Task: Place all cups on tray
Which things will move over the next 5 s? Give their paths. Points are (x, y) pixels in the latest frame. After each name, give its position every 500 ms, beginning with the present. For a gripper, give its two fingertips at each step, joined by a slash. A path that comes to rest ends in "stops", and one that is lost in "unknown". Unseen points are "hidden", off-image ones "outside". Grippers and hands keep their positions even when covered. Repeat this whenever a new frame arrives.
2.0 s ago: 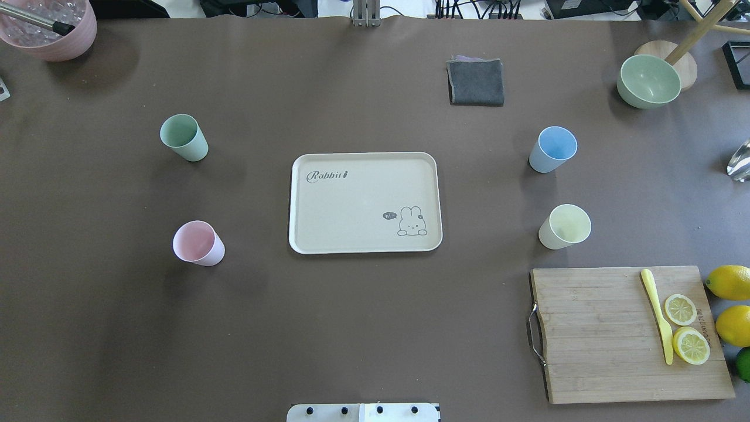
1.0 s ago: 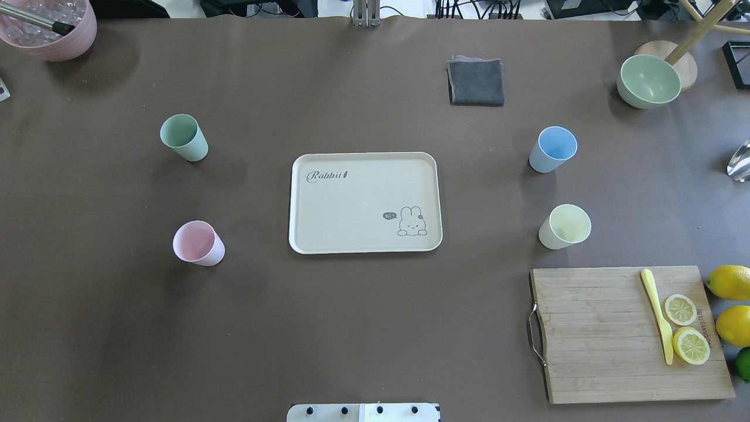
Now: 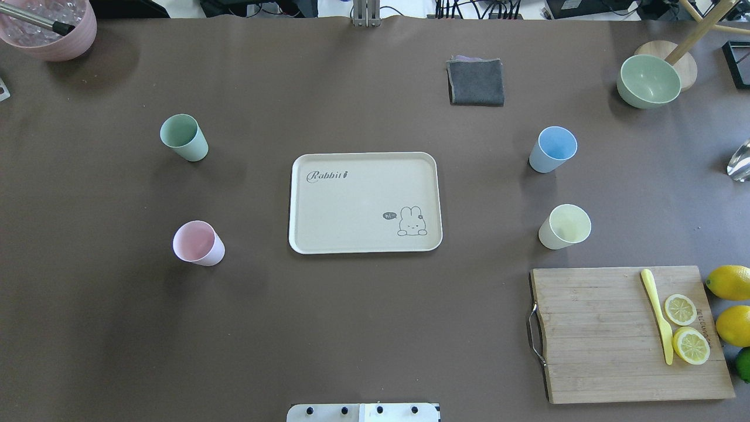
pale yellow cup: (565, 226) (565, 226) (565, 226) (565, 226) (565, 226) (565, 226) (565, 226) (565, 226) (562, 224) (556, 219) (540, 214)
robot's right gripper: outside outside outside outside (712, 148)/outside (617, 176)/(662, 182) (570, 200)/(614, 205) (567, 212)/(610, 216) (562, 223)/(603, 225) (572, 224)/(578, 224) (561, 211)/(562, 211)

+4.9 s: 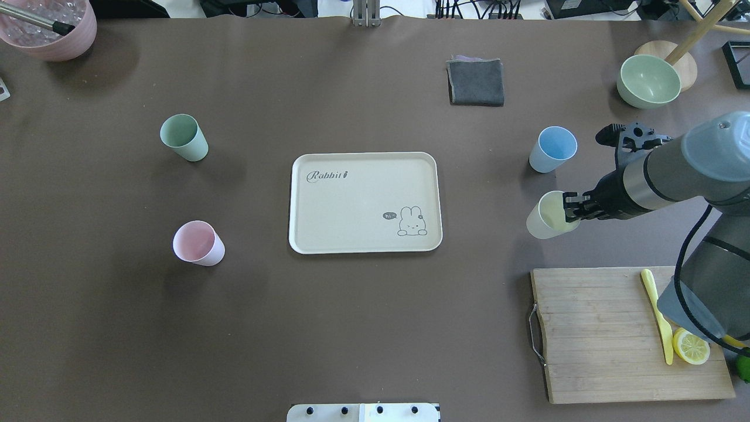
pale yellow cup: (552, 215) (500, 213) (448, 211) (409, 215) stops
robot's left gripper: outside outside outside outside outside outside outside/(38, 118) (98, 191)/(144, 182) (133, 225)/(179, 219) (154, 239)/(195, 235) (178, 242)/(188, 241)
robot's right gripper: (567, 216)/(569, 216) (511, 191)/(512, 192) (449, 192)/(450, 192) (429, 211)/(430, 211) (425, 217)/(426, 217) (415, 199)/(440, 203) (429, 164)/(475, 174) (482, 135)/(529, 144) (522, 118)/(570, 126) (540, 111)/(588, 119) (542, 110)/(590, 117)

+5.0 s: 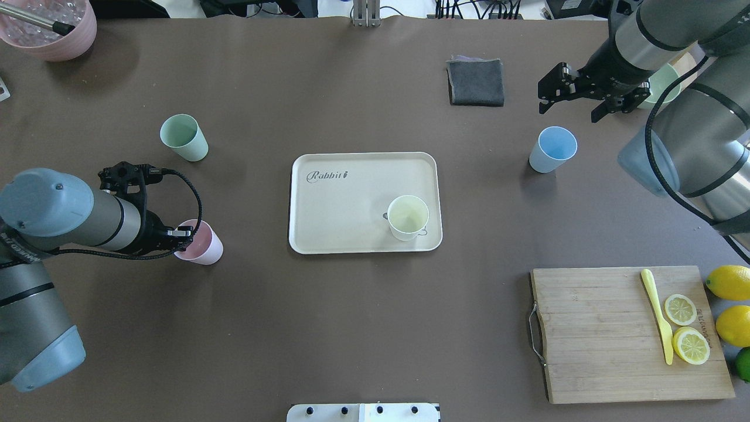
pink cup: (199, 243) (213, 234) (265, 206) (292, 209) (318, 213) (326, 215) stops
robot's left gripper: (178, 242)/(188, 241) (191, 236)/(193, 235) (257, 204)/(258, 204) (302, 216)/(303, 216) (311, 217)/(312, 216) (306, 217)/(316, 215) (289, 209)/(331, 199) (258, 180)/(306, 169) (236, 163)/(284, 154) stops
robot's right gripper: (542, 110)/(590, 117) (543, 108)/(591, 116) (544, 108)/(592, 116) (551, 111)/(599, 119) (554, 111)/(602, 118) (558, 111)/(606, 118) (583, 104)/(631, 108) (579, 125)/(623, 126) (558, 145)/(600, 146) (556, 151)/(589, 152) (560, 141)/(564, 141)

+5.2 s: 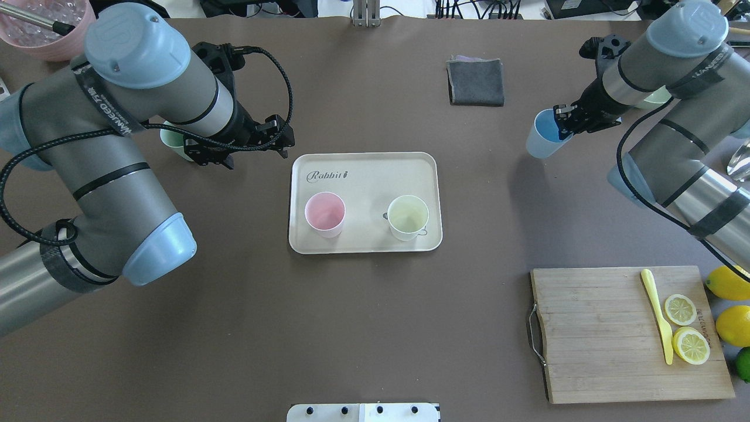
blue cup: (550, 132) (510, 111) (436, 128) (424, 144) (412, 160) (404, 170) stops
green cup: (184, 137) (184, 137) (184, 137) (184, 137) (184, 137) (184, 137) (184, 137) (184, 137) (184, 137) (188, 139) (206, 117)
robot's left gripper: (235, 160)/(283, 150) (213, 141)/(262, 134) (151, 107)/(200, 107) (122, 86)/(172, 88) (118, 85)/(167, 87) (119, 89)/(168, 91) (122, 101)/(166, 106) (137, 118)/(177, 122) (150, 133)/(185, 138) (171, 137)/(177, 138) (186, 105)/(187, 106)
robot's right gripper: (563, 135)/(564, 135) (527, 111)/(528, 111) (448, 134)/(450, 134) (417, 164)/(419, 165) (418, 170)/(420, 170) (411, 163)/(435, 169) (413, 133)/(455, 147) (424, 118)/(469, 133) (439, 103)/(484, 118) (443, 101)/(489, 116) (452, 100)/(498, 115)

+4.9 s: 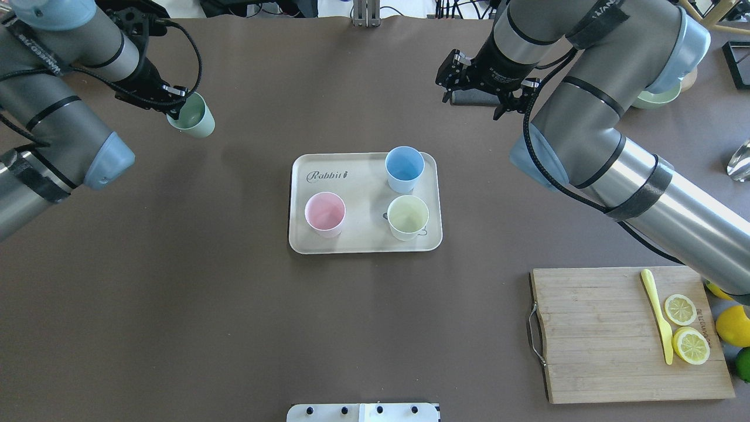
green cup: (191, 115) (255, 123) (311, 162) (324, 170) stops
robot's left gripper: (178, 113)/(179, 113) (235, 118)/(236, 118) (294, 163)/(295, 163) (309, 168)/(310, 168) (307, 170)/(310, 170) (278, 147)/(318, 140) (172, 87)/(221, 84) (6, 45)/(58, 45) outside outside outside
robot's right gripper: (448, 99)/(494, 115) (478, 103)/(525, 115) (492, 103)/(538, 115) (493, 103)/(539, 115) (492, 104)/(539, 115) (498, 99)/(545, 110) (564, 95)/(611, 104) (702, 117)/outside outside outside outside

